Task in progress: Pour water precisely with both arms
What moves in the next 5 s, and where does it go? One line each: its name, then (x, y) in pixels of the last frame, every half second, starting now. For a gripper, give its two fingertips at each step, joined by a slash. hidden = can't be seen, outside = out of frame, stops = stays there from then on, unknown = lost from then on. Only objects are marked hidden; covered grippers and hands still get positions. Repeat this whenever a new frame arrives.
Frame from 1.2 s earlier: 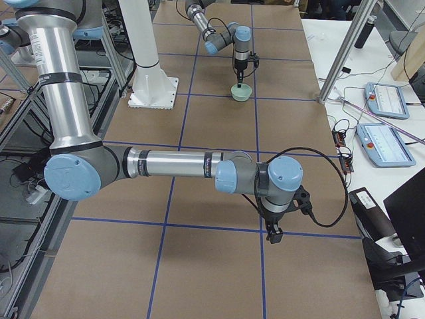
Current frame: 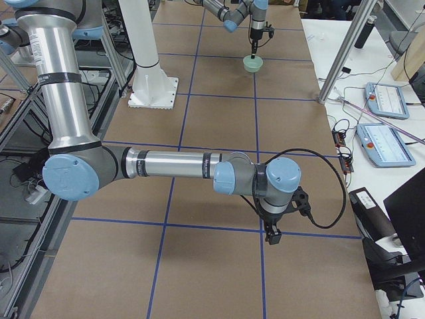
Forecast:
pale green bowl: (252, 64) (246, 49) (240, 36) stops
robot's left gripper: (252, 59)/(252, 59) (245, 42)/(245, 42) (240, 31)/(240, 32) (239, 32)/(238, 32) (241, 30)/(238, 33) (249, 14)/(246, 19) outside/(247, 0) outside outside stops

